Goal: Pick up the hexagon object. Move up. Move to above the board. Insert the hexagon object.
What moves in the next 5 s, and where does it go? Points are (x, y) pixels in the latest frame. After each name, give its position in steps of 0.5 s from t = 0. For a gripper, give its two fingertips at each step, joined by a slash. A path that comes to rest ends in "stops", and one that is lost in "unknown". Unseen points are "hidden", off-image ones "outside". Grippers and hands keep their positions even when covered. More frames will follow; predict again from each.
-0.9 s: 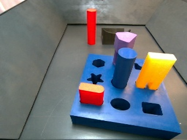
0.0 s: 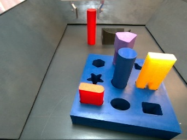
red hexagonal peg: (91, 27) (91, 27) (93, 27) (93, 27) (94, 24) (94, 13) (95, 5) (95, 1) (93, 1) (89, 1) (87, 9)
gripper: (98, 18)/(79, 19) (103, 19)/(84, 19) (99, 19)/(90, 19) (99, 19)/(90, 19) (99, 16)/(90, 16) (99, 6)/(90, 6) outside outside outside outside outside

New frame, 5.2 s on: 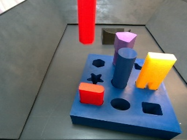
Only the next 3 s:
red hexagonal peg: (87, 14) (91, 31) (94, 37) (98, 38) (101, 39) (101, 44) (100, 49)
gripper: outside (101, 23)/(87, 19) (101, 29)/(90, 24) (106, 32)/(97, 26) (106, 31)/(100, 25) (106, 39)/(102, 32) (104, 46)/(100, 40)

